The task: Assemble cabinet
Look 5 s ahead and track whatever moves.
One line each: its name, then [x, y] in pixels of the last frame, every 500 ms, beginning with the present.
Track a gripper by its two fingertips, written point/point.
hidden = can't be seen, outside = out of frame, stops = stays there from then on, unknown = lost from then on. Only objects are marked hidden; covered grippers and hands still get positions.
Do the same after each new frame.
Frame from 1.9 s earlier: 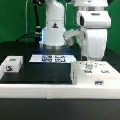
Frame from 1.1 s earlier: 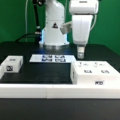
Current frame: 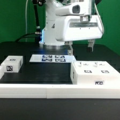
white two-door cabinet body: [95, 73] [95, 73] [95, 73] [95, 73] [95, 73] [95, 73] [95, 73] [95, 73] [93, 73] [93, 71] [94, 68]
gripper: [73, 55]/[89, 53] [72, 57]/[94, 55] [78, 62]/[100, 60] [72, 65]/[94, 64] [75, 68]/[97, 67] [73, 72]/[94, 71] [74, 73]/[95, 72] [77, 73]/[93, 72] [82, 73]/[87, 73] [85, 73]/[85, 73] [87, 61]/[87, 61]

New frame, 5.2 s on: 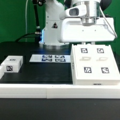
white two-door cabinet body: [95, 66] [94, 66] [95, 64] [95, 64] [95, 64] [94, 63] [94, 63] [95, 66] stops
gripper: [87, 56]/[88, 56] [86, 58]/[86, 58] [88, 50]/[88, 50] [88, 50]/[88, 50] [90, 43]/[90, 43] [89, 43]/[90, 43] [88, 39]/[88, 39] [89, 38]/[89, 38] [89, 38]/[90, 38] [80, 39]/[98, 38] [73, 41]/[96, 40]

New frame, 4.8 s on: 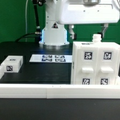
gripper: [75, 39]/[98, 38] [72, 42]/[96, 41] [69, 42]/[92, 41] [43, 47]/[66, 46] [25, 50]/[48, 49] [13, 50]/[36, 50] [1, 54]/[23, 55] outside/[20, 58] outside/[21, 62] [3, 62]/[18, 62] [3, 62]/[18, 62]

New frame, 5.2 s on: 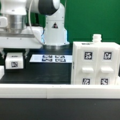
white rectangular cabinet top block: [14, 61] [33, 44] [43, 43] [60, 36] [75, 29] [80, 28] [88, 26] [97, 26] [100, 31] [101, 34] [100, 35]
gripper: [5, 59]/[20, 59] [26, 42]/[42, 42] [35, 41]/[52, 41] [47, 36]/[63, 37] [71, 24]/[90, 25] [71, 25]/[89, 27] [78, 22]/[98, 23] [86, 26]/[107, 27] [86, 27]/[107, 29] [86, 32]/[107, 33] [85, 34]/[105, 35]

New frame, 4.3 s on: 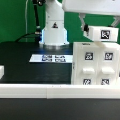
white two-door cabinet body: [96, 67] [95, 66] [95, 66] [94, 66] [94, 66] [93, 66] [94, 65] [95, 65] [97, 65] stops
white rectangular cabinet top block: [101, 34] [100, 34] [99, 35] [98, 35] [94, 35] [93, 35] [95, 35] [98, 35] [100, 36] [99, 36] [99, 36]
gripper: [87, 30]/[108, 32] [85, 34]/[105, 35] [85, 34]/[105, 35] [85, 34]/[106, 35] [85, 34]/[106, 36] [88, 33]/[106, 36] [91, 34]/[106, 36] [97, 34]/[107, 36] [102, 34]/[106, 36] [103, 29]/[109, 30] [105, 24]/[112, 24]

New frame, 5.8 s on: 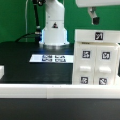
white two-door cabinet body: [96, 65] [96, 65] [96, 65] [96, 65] [96, 65] [95, 66] [94, 66] [94, 66] [94, 66] [93, 66] [93, 66]
white rectangular cabinet top block: [99, 36] [99, 36] [99, 36] [99, 36] [99, 36] [98, 36] [97, 36] [97, 36] [97, 36] [96, 37] [95, 37]
gripper: [98, 24]/outside [95, 24]/outside [98, 26]/outside [100, 28]/[118, 24] [103, 31]/[108, 27] [103, 35]/[101, 30] [103, 33]/[100, 29] [97, 30]/[94, 26] [95, 36]/[93, 31] [93, 36]/[93, 32] [91, 35]/[94, 32]

